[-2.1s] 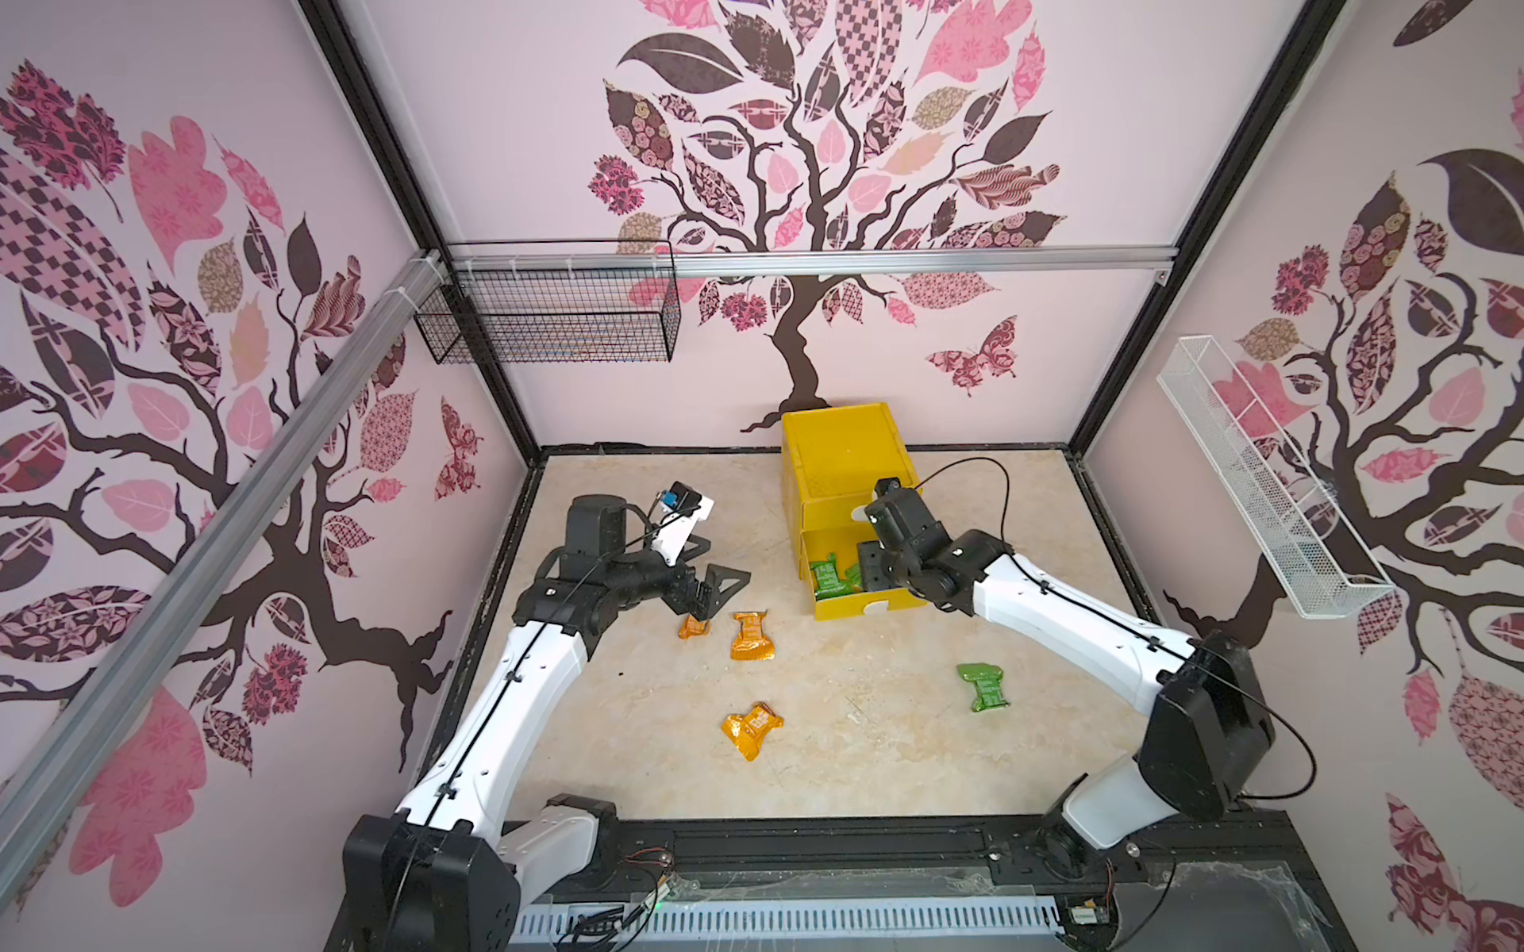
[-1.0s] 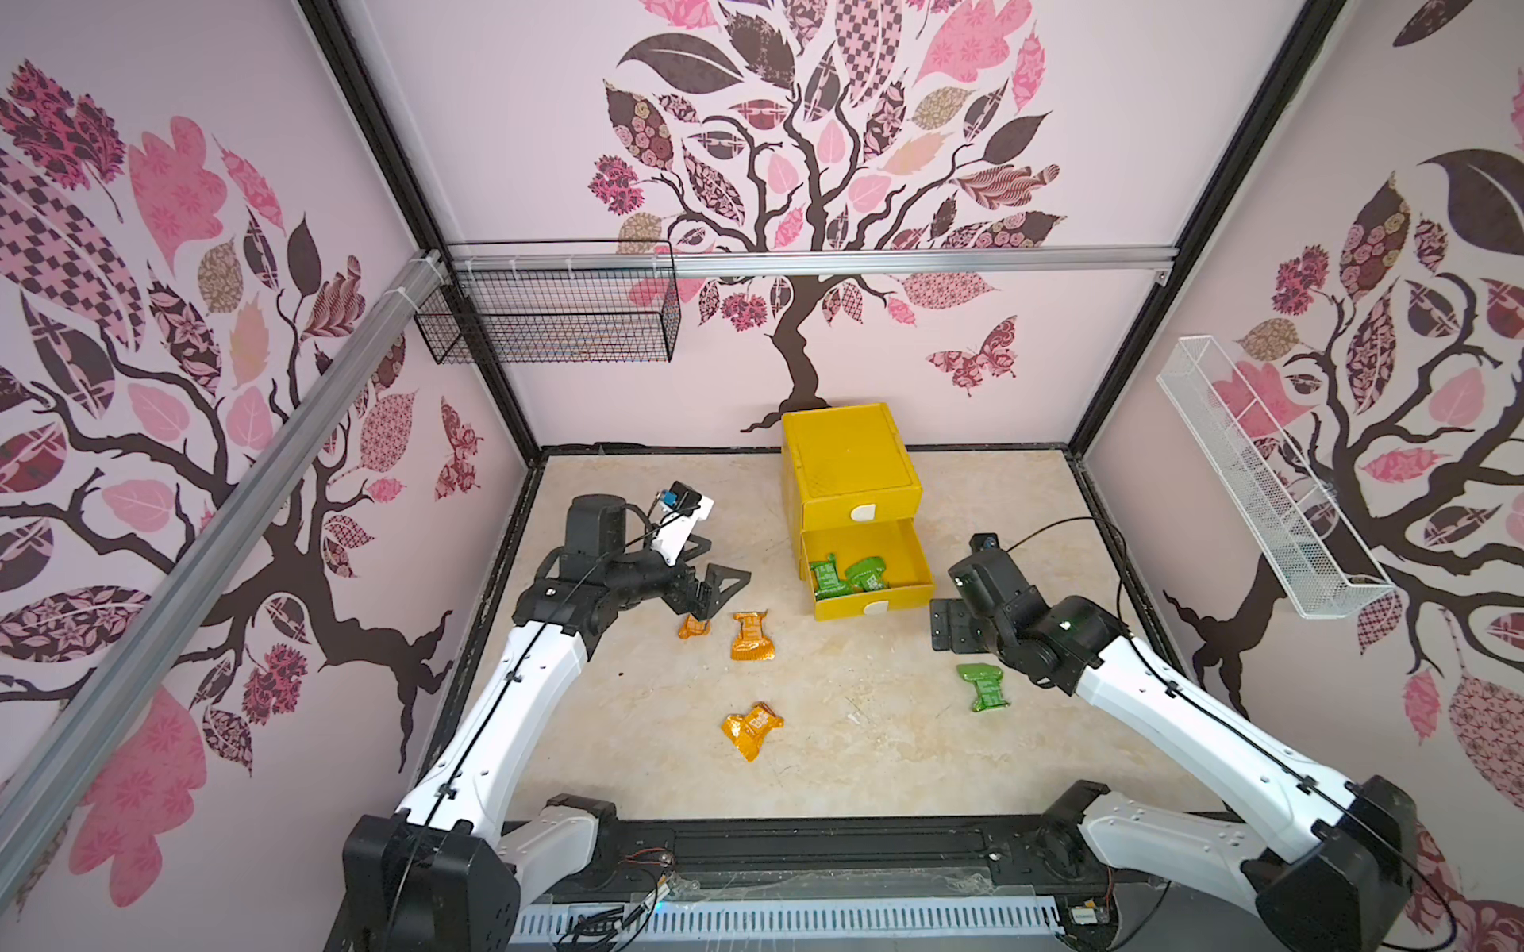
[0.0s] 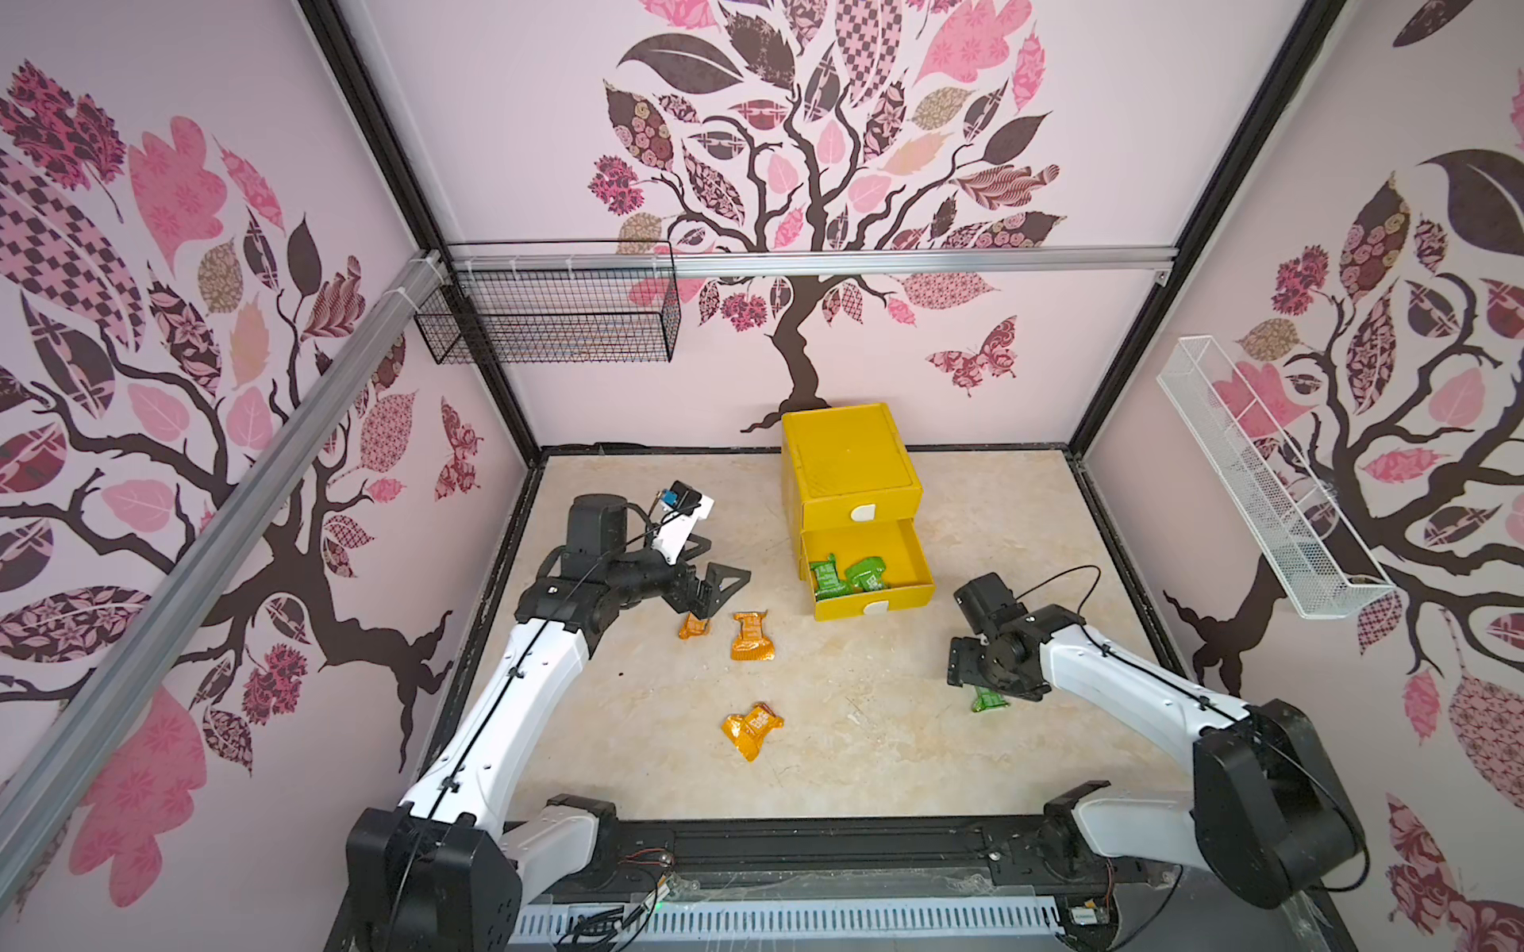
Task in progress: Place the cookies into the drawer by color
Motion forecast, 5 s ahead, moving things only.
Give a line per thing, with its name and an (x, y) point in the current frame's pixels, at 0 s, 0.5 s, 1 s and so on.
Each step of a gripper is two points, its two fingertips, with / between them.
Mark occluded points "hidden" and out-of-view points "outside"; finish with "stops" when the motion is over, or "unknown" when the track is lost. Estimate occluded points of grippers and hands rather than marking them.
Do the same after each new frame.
green cookie packet: (983, 685) (982, 685) (976, 684) (974, 670) (961, 619) (936, 556) (900, 539) (892, 563) stops
robot's left gripper: (711, 545)/(749, 576) (710, 544)/(748, 576) (710, 545)/(748, 577) (710, 546)/(749, 577) (710, 546)/(749, 578) (710, 546)/(749, 578) (710, 547)/(748, 578) (710, 547)/(748, 578) (718, 537)/(758, 570) (738, 490)/(782, 522) (751, 460)/(799, 471)
robot's right gripper: (959, 672)/(1011, 680) (956, 682)/(1000, 689) (960, 684)/(985, 689) (964, 684)/(984, 688) (960, 631)/(980, 633) (931, 558)/(951, 560) (891, 545)/(911, 546) (890, 549)/(925, 549) (911, 552)/(953, 553) (920, 597)/(977, 597) (912, 615)/(965, 616)

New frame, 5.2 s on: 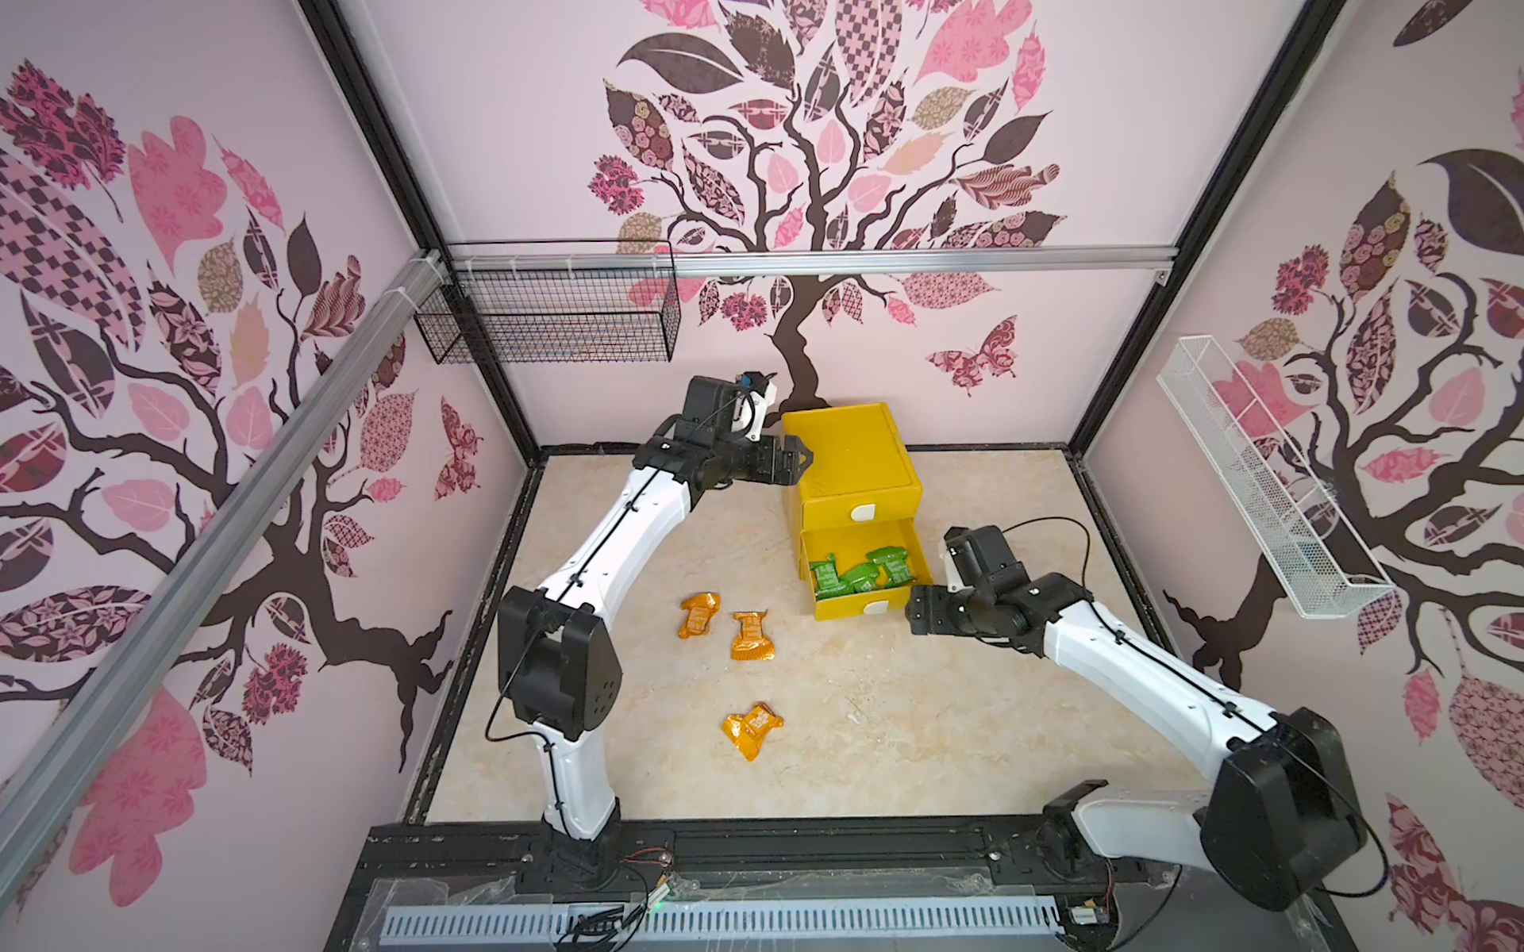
green cookie packet: (891, 564) (891, 564) (893, 557) (887, 532) hidden hidden hidden hidden hidden hidden hidden
yellow drawer: (864, 574) (864, 574) (867, 566) (859, 546) (858, 535) (860, 531) (860, 531) (859, 532) (854, 538) stops
robot's left gripper: (763, 453)/(809, 457) (775, 467)/(817, 464) (786, 468)/(821, 466) stops
robot's right gripper: (908, 611)/(956, 612) (902, 605)/(941, 604) (897, 597)/(932, 596) (882, 551)/(918, 552) (877, 522)/(913, 525) (883, 524)/(919, 529) (946, 514)/(984, 525) (912, 448)/(938, 463) (905, 491)/(931, 507) (903, 503)/(932, 518) (919, 550)/(949, 563)

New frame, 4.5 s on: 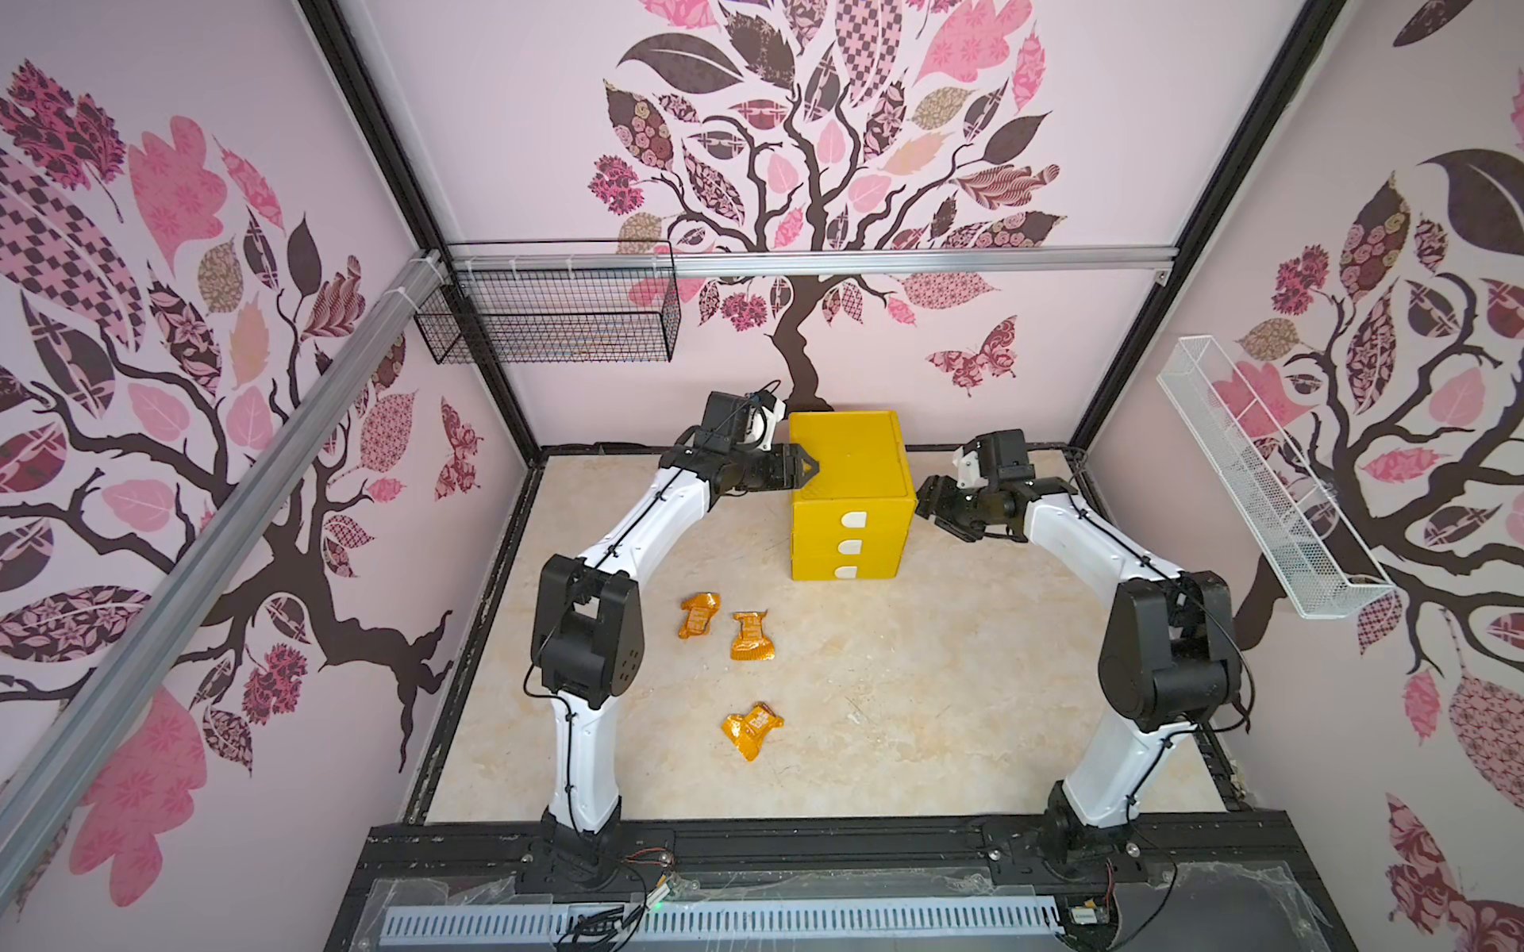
yellow drawer: (845, 566) (848, 566) (848, 566) (848, 566) (848, 566) (848, 566) (850, 568) (853, 577) (856, 590) (857, 600) (860, 605)
robot's right gripper: (904, 504)/(932, 519) (917, 554)/(947, 567) (853, 588)/(878, 599) (846, 570)/(854, 590) (851, 561)/(852, 579) (848, 562)/(848, 575) (850, 564)/(850, 576) (856, 582)/(856, 594) (860, 613)/(859, 626) (860, 631)/(860, 644) (869, 641)/(869, 662)

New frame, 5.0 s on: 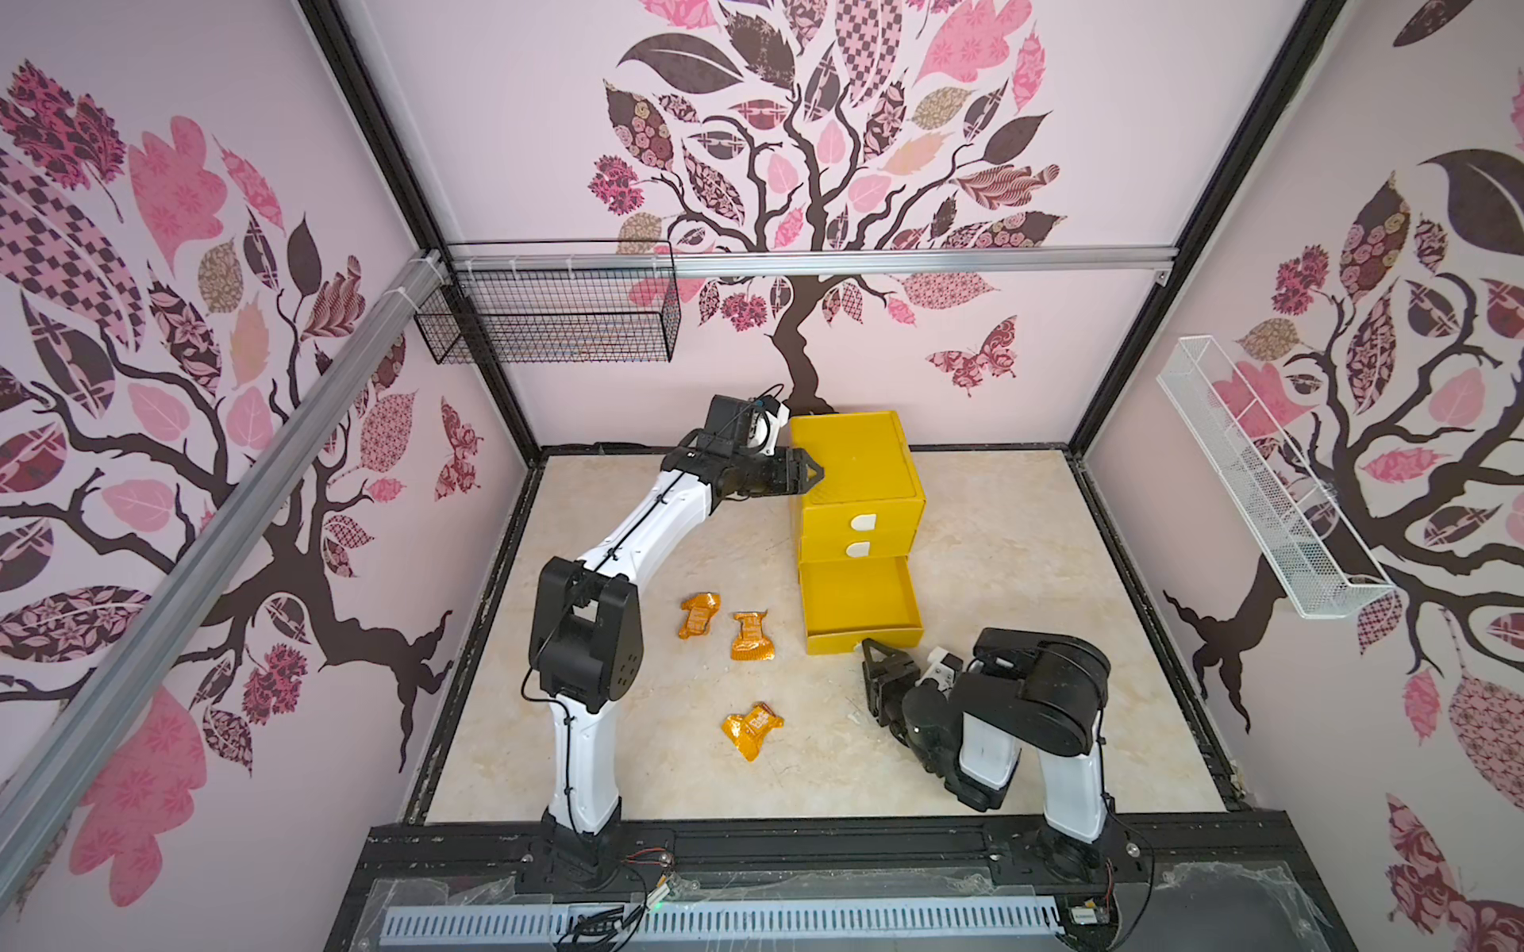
orange cookie packet: (698, 614) (698, 614) (698, 614) (698, 614) (698, 614) (698, 614) (697, 614) (696, 614) (701, 608) (732, 577) (801, 569)
robot's left gripper: (790, 478)/(821, 474) (784, 495)/(825, 492) (753, 500)/(802, 512) (714, 557)/(764, 578) (682, 586)/(734, 604) (676, 600)/(725, 612) (679, 608)/(722, 615) (683, 619)/(714, 624) (689, 621)/(708, 624) (713, 584)/(731, 590) (790, 559)/(806, 572)
robot's right gripper: (867, 641)/(867, 661) (877, 623)/(889, 648) (911, 627)/(950, 642) (922, 628)/(982, 609) (930, 664)/(985, 624) (931, 682)/(982, 639) stops

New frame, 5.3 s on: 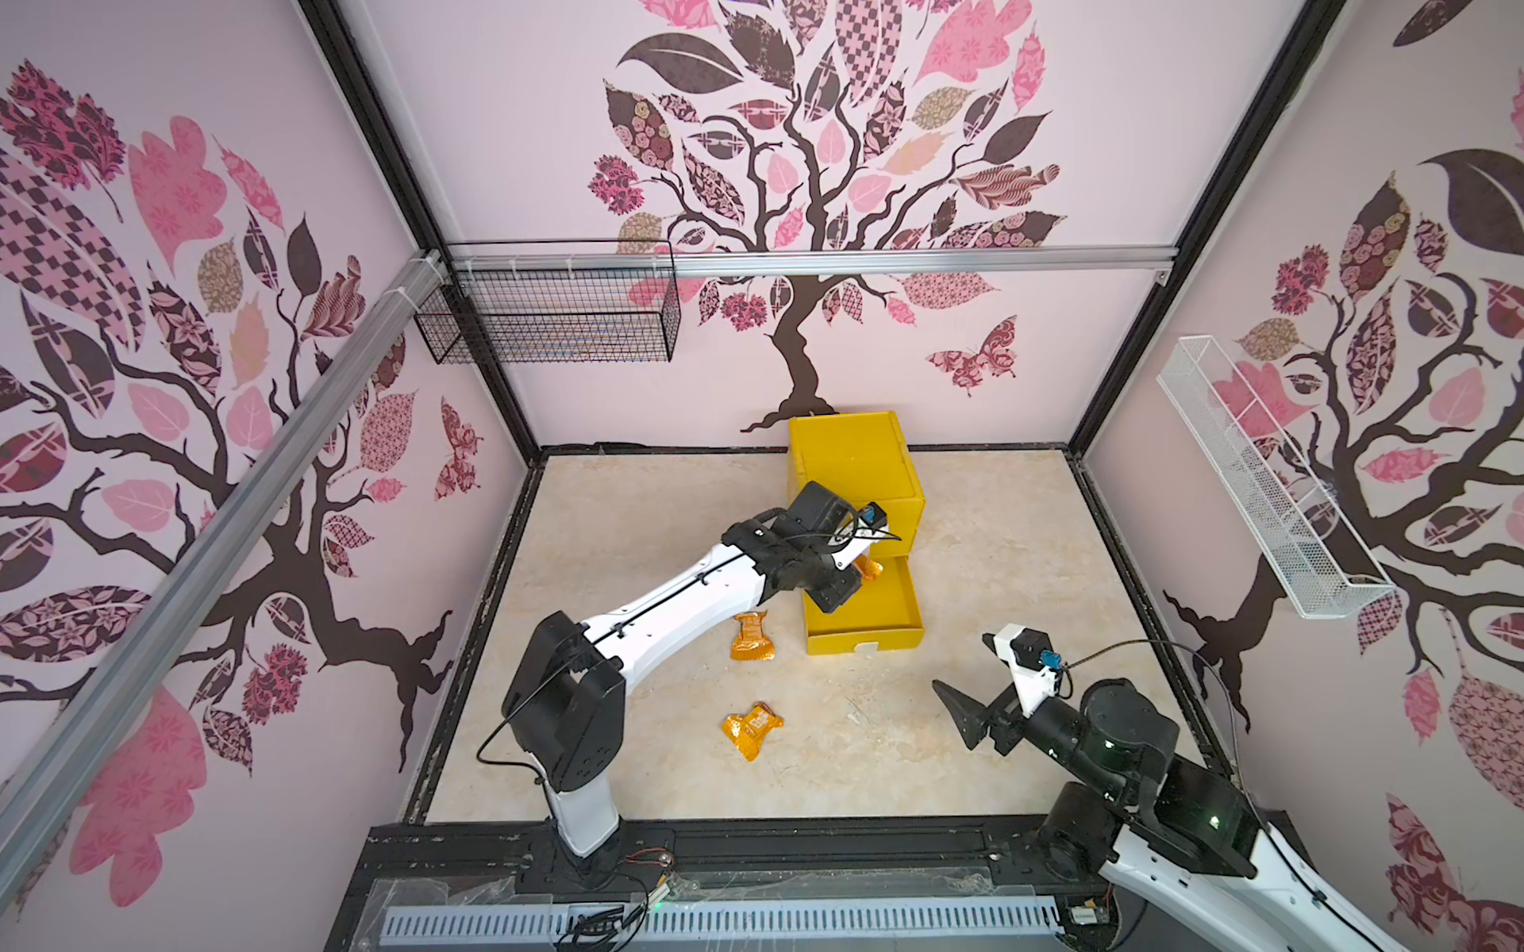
orange cookie packet: (860, 571) (882, 585) (892, 602) (886, 616) stops
robot's left gripper: (841, 572)/(855, 587) (882, 583)/(894, 600) (878, 579)/(902, 608) (852, 576)/(885, 618) (793, 593)/(832, 640) (749, 606)/(794, 642) (730, 620)/(776, 640) (730, 623)/(772, 638) (735, 624)/(764, 632) (738, 627)/(756, 633) (744, 600)/(762, 608)

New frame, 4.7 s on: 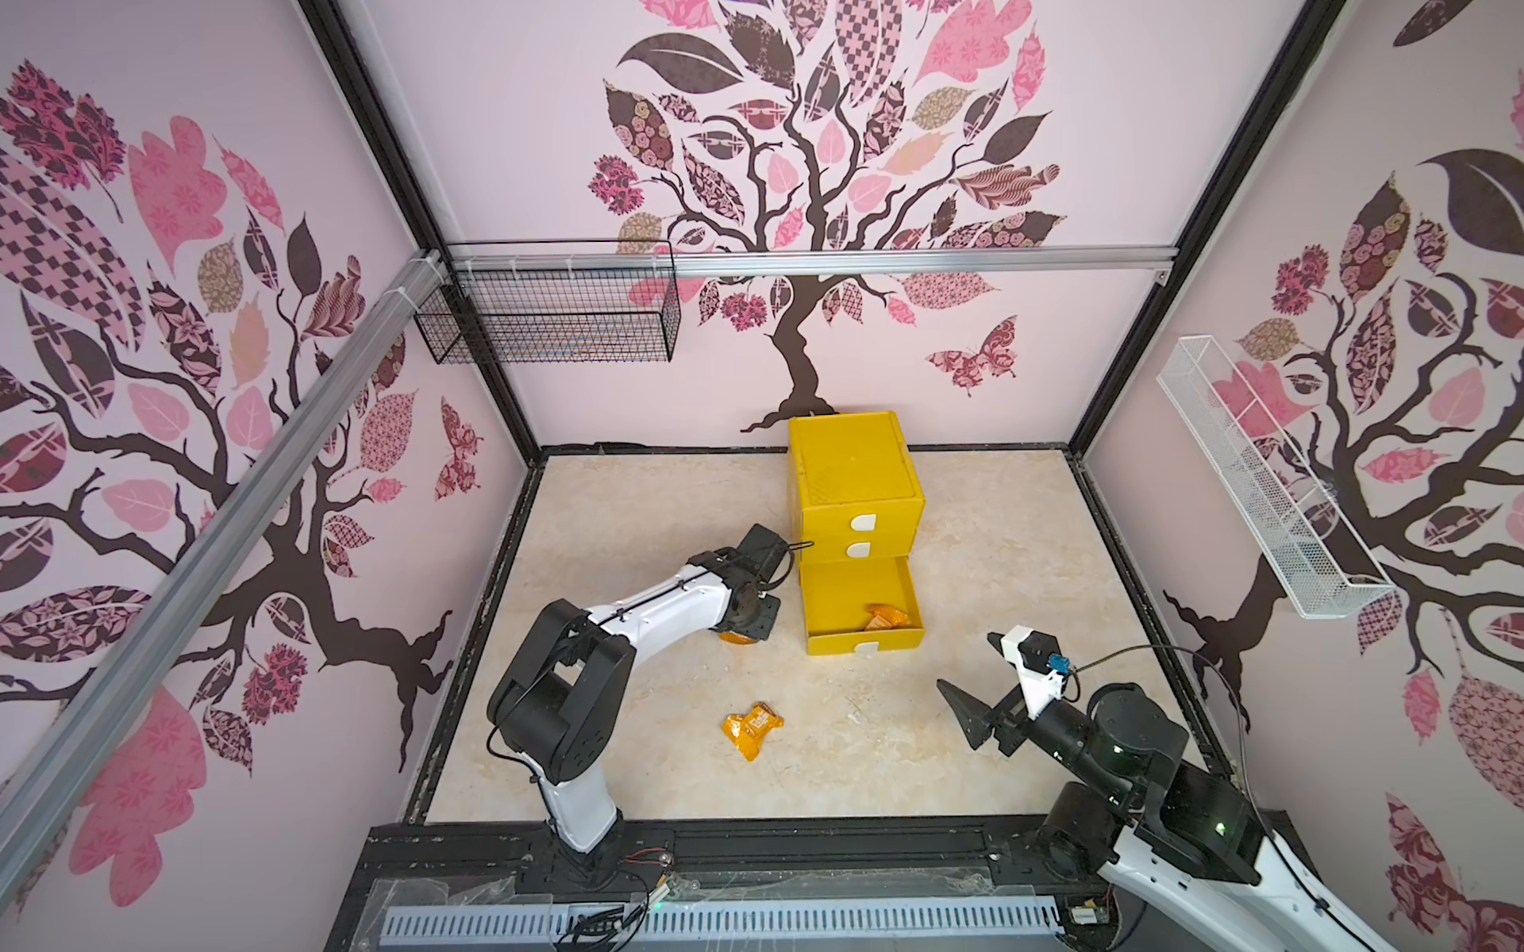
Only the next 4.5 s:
orange cookie packet: (743, 624) (748, 605) hidden hidden (864, 589) (874, 576) stops
robot's left gripper: (740, 616)/(758, 622) (748, 588)/(766, 597) (796, 576)/(810, 592) (855, 556)/(867, 574) (871, 532)/(896, 577) (839, 541)/(870, 597) (793, 602)/(822, 659) (756, 672)/(782, 729) (751, 691)/(776, 746) (754, 706)/(770, 743)

